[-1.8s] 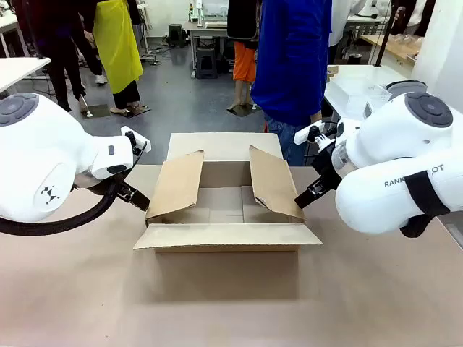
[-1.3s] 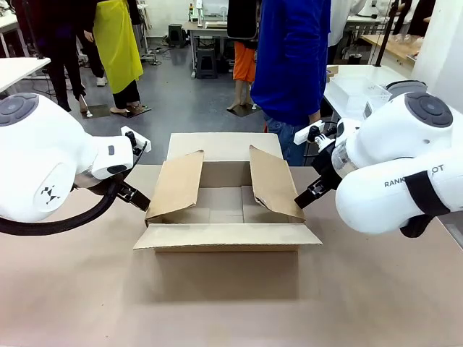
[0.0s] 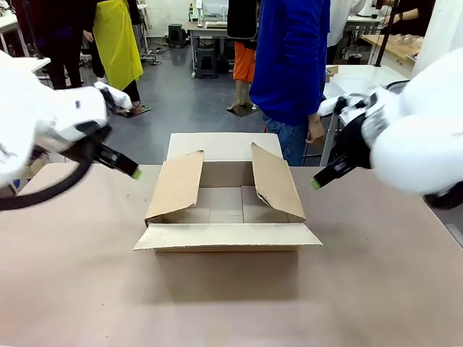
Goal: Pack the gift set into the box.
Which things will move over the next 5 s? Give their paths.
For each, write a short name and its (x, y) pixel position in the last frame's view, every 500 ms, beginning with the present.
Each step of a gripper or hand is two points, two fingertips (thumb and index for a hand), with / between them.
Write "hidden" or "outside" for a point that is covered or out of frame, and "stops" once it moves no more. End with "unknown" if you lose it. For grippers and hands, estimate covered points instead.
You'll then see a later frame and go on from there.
small white box: hidden hidden (373, 114) (370, 98) (367, 83) hidden hidden hidden hidden hidden hidden
hand on the left: (323, 136)/(317, 144) (343, 109)/(336, 117) (371, 87)/(368, 95) (381, 82)/(379, 91) (378, 77)/(374, 85) outside outside outside (365, 88)/(360, 95) (365, 88)/(360, 95) outside
robot's left gripper: (137, 175)/(110, 162) (46, 146)/(36, 161) outside outside (89, 147)/(66, 164) (176, 189)/(141, 187) (179, 188)/(145, 186) (216, 193)/(180, 183) (207, 196)/(172, 186) (193, 190)/(158, 180) (173, 178)/(135, 170)
robot's right gripper: (340, 170)/(315, 184) (437, 170)/(423, 153) outside outside (407, 166)/(390, 151) (309, 151)/(293, 166) (306, 151)/(292, 165) stops

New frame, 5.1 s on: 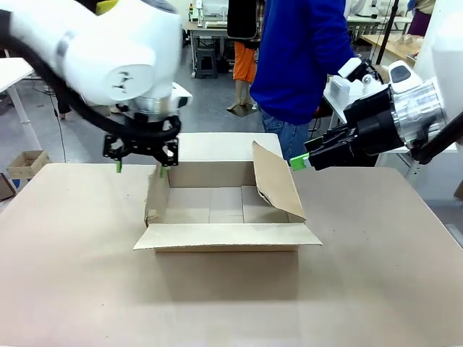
white plastic basket: (359, 95) (359, 95) (359, 95) hidden (359, 95) hidden hidden (359, 95) (359, 95) (360, 87) (362, 78)
robot's left gripper: (165, 176)/(126, 170) (136, 173)/(99, 173) (128, 188)/(97, 193) (131, 185)/(99, 189) stops
robot's right gripper: (305, 150)/(291, 164) (305, 150)/(291, 164) (305, 150)/(291, 164) (298, 153)/(281, 167) (311, 138)/(279, 154) (283, 147)/(247, 162) (280, 149)/(245, 165) (278, 178)/(244, 191) (297, 177)/(263, 188) (348, 177)/(308, 182) (362, 197)/(328, 189)

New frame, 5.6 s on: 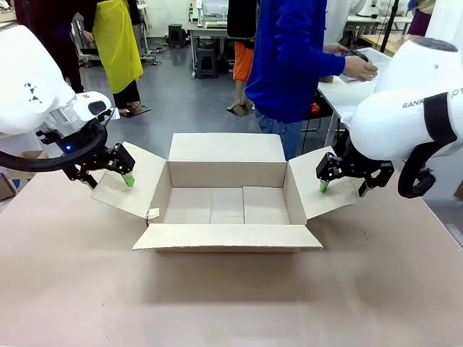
white plastic basket: (365, 67) (352, 74) (335, 84) (318, 93) (313, 95) (266, 105) (227, 178) (224, 197) (223, 200) stops
gray zippered pouch: (360, 62) (352, 68) (337, 78) (320, 87) (312, 90) (268, 100) (231, 171) (227, 199) (226, 205) stops
small white box: hidden (335, 68) (323, 74) (308, 82) hidden hidden (242, 153) (242, 178) (242, 183) stops
hand on the left: (369, 64)/(378, 69) (341, 67)/(352, 77) (313, 74)/(323, 87) (286, 80)/(292, 94) (269, 79)/(272, 94) (219, 81)/(212, 93) (179, 148)/(165, 160) (192, 143)/(171, 159) outside outside outside
hand on the right: (343, 52)/(352, 52) (346, 57)/(356, 57) (343, 65)/(354, 68) (339, 75)/(346, 80) (341, 80)/(346, 88) (323, 89)/(320, 102) (294, 151)/(292, 174) (279, 142)/(286, 172) (283, 151)/(289, 166) (292, 152)/(298, 160) (303, 145)/(309, 154)
robot's left gripper: (131, 184)/(98, 189) (131, 184)/(98, 189) (131, 184)/(98, 189) (131, 184)/(98, 189) (131, 184)/(98, 189) (131, 184)/(98, 189) (131, 184)/(98, 189) (131, 184)/(98, 189) (130, 184)/(98, 188) (79, 137)/(66, 153) (32, 156)/(35, 178)
robot's right gripper: (360, 194)/(323, 188) (361, 194)/(325, 188) (361, 194)/(325, 188) (361, 194)/(325, 188) (361, 194)/(325, 188) (361, 194)/(325, 188) (361, 194)/(325, 188) (361, 194)/(325, 188) (361, 194)/(324, 188) (373, 165)/(350, 149) (431, 169)/(424, 144)

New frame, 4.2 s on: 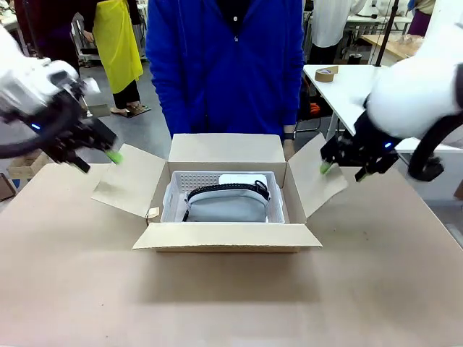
brown cardboard box: (227, 203) (227, 203) (227, 203) (227, 203) (227, 203) (227, 204) (226, 208) (229, 218) (228, 223) stops
hand on the left: outside outside outside (170, 155)/(169, 165) (178, 155)/(184, 176) (151, 174)/(165, 203) (134, 213)/(150, 241) (184, 190)/(171, 220) (199, 173)/(173, 194) (203, 172)/(175, 191) (203, 172)/(175, 191)
hand on the right: (286, 156)/(291, 163) (297, 149)/(302, 158) (307, 142)/(314, 152) (297, 144)/(298, 158) (276, 151)/(267, 171) (279, 155)/(283, 172) (270, 173)/(293, 177) (271, 194)/(290, 194) (266, 214)/(289, 231) (258, 181)/(278, 198) (257, 172)/(276, 188)
robot's left gripper: (122, 168)/(92, 175) (46, 143)/(47, 160) (34, 157)/(37, 177) (31, 151)/(34, 172) (31, 152)/(35, 172) (31, 152)/(35, 172) (31, 152)/(34, 172) (31, 152)/(34, 172) (31, 152)/(34, 172) (54, 162)/(60, 172) (161, 187)/(161, 166)
robot's right gripper: (357, 183)/(322, 175) (403, 168)/(391, 148) (418, 171)/(408, 148) (417, 171)/(406, 149) (418, 172)/(407, 149) (418, 172)/(407, 149) (418, 172)/(407, 149) (418, 172)/(407, 149) (418, 172)/(407, 149) (391, 165)/(380, 149) (265, 147)/(262, 155)

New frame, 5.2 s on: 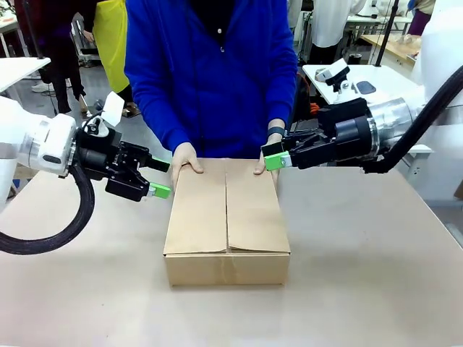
roll of brown tape: (326, 74) (326, 74) (326, 74) (326, 74) (326, 74) (326, 74) (326, 74) (327, 74) (332, 74) (306, 92) (257, 108)
hand on the left: (203, 172)/(175, 191) (203, 172)/(175, 191) (203, 173)/(176, 192) (203, 173)/(176, 192) (201, 172)/(175, 190) (205, 160)/(189, 170) outside outside (297, 108)/(289, 116) (292, 106)/(289, 117) (251, 99)/(252, 108)
hand on the right: (257, 172)/(276, 188) (257, 172)/(276, 188) (257, 172)/(276, 188) (257, 173)/(276, 188) (258, 172)/(276, 187) (258, 162)/(268, 170) (273, 147)/(278, 154) (297, 111)/(306, 115) (324, 79)/(334, 80) (305, 81)/(315, 84) (252, 92)/(264, 103)
robot's left gripper: (167, 192)/(168, 167) (172, 200)/(175, 172) (192, 226)/(197, 196) (198, 219)/(200, 193) stops
robot's right gripper: (262, 154)/(264, 164) (259, 156)/(259, 176) (243, 183)/(246, 210) (246, 197)/(249, 219) (250, 194)/(253, 216) stops

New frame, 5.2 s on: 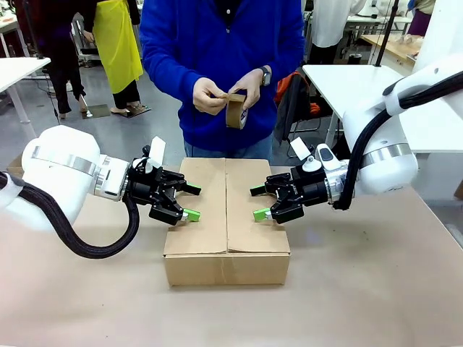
roll of brown tape: (237, 111) (240, 111) (237, 136) (231, 147) (229, 147) (228, 148) (226, 150) (226, 150) (227, 143) (228, 137) (228, 156)
hand on the left: (226, 95)/(227, 101) (242, 135)/(238, 145) (235, 254)/(227, 262) (234, 278)/(229, 283) (250, 279)/(230, 282) (268, 248)/(245, 285) (255, 198)/(239, 244) (250, 166)/(234, 209) (250, 167)/(234, 209) (249, 168)/(234, 210) (248, 163)/(236, 199)
hand on the right: (230, 93)/(245, 108) (236, 93)/(251, 106) (232, 127)/(248, 136) (227, 145)/(242, 150) (226, 145)/(242, 151) (224, 146)/(239, 151) (222, 150)/(238, 154) (218, 134)/(238, 153) (222, 138)/(237, 150) (225, 142)/(236, 147) (229, 151)/(236, 157)

